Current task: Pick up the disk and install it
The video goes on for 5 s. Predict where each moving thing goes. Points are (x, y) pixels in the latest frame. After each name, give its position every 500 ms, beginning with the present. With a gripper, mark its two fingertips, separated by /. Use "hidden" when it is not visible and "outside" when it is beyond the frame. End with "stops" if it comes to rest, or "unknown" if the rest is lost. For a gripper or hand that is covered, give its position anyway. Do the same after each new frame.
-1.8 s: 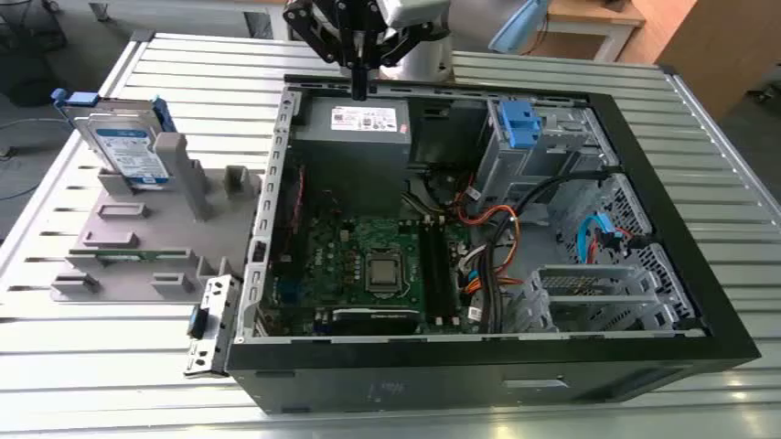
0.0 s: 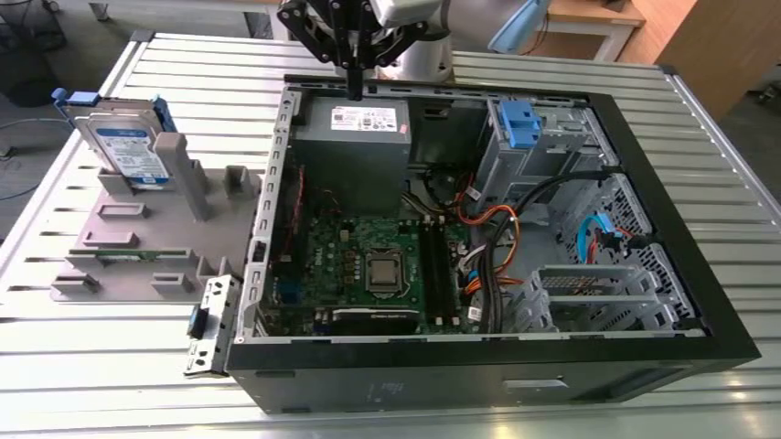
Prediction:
black robot gripper: (351, 99)/(358, 99) (350, 99)/(356, 99) (348, 99)/(354, 99) (346, 99)/(352, 99) (342, 99)/(349, 99) (336, 99)/(343, 99) (330, 99)/(337, 99) (325, 99)/(331, 99) (318, 99)/(325, 99) (312, 98)/(320, 98) (306, 98)/(314, 98)

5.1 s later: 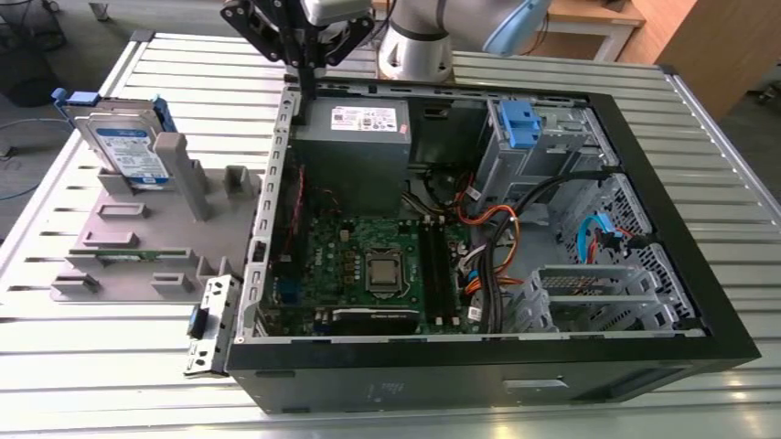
black robot gripper: (305, 98)/(312, 98) (299, 98)/(306, 98) (293, 98)/(301, 98) (288, 98)/(295, 98) (284, 98)/(291, 98) (280, 98)/(287, 98) (277, 98)/(284, 98) stops

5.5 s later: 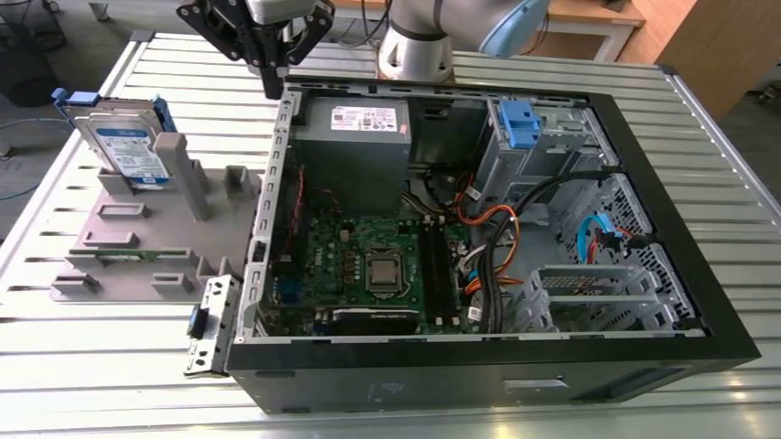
black robot gripper: (271, 98)/(278, 98) (268, 98)/(276, 98) (266, 98)/(274, 98) (265, 98)/(272, 98) (263, 98)/(270, 98) (261, 98)/(269, 98) (260, 98)/(267, 98) stops

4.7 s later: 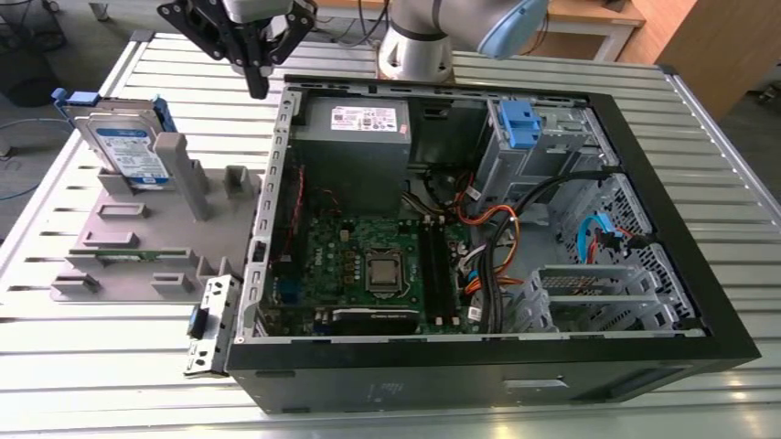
black robot gripper: (255, 98)/(262, 98) (253, 98)/(261, 98) (252, 98)/(259, 98) (249, 98)/(257, 98) (247, 98)/(254, 98) (244, 98)/(252, 98) (240, 98)/(248, 98) stops

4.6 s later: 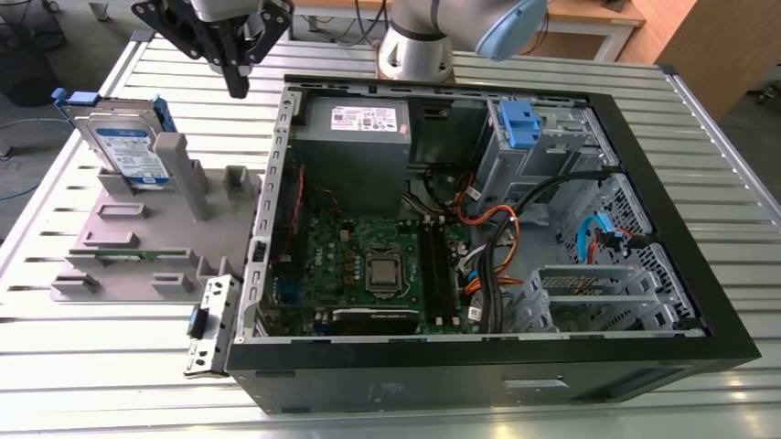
black robot gripper: (236, 98)/(243, 98) (234, 98)/(241, 98) (233, 98)/(240, 98) (232, 98)/(239, 98) (230, 98)/(237, 98) (226, 98)/(233, 98) (221, 97)/(228, 97) (216, 97)/(223, 97) (210, 97)/(218, 97) (205, 96)/(212, 96) (194, 96)/(201, 96)

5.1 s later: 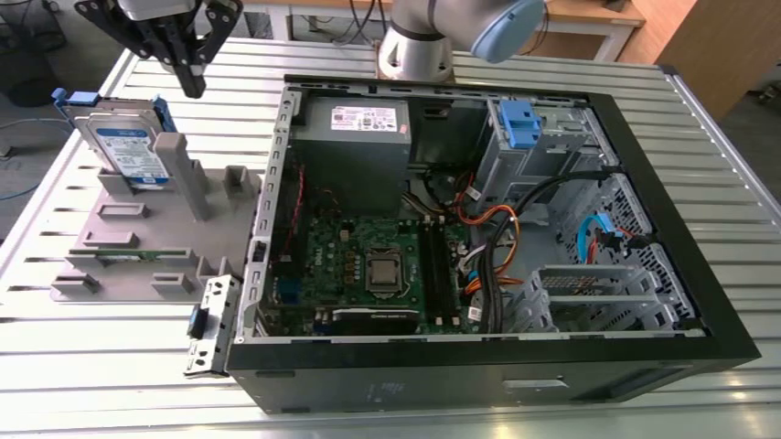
black robot gripper: (192, 96)/(199, 96) (181, 96)/(188, 96) (173, 97)/(180, 97) (168, 98)/(176, 98) (167, 98)/(174, 98) (165, 98)/(173, 98) (163, 98)/(170, 98) (160, 99)/(167, 99) (155, 100)/(162, 100) (150, 101)/(157, 101) (146, 102)/(154, 102)

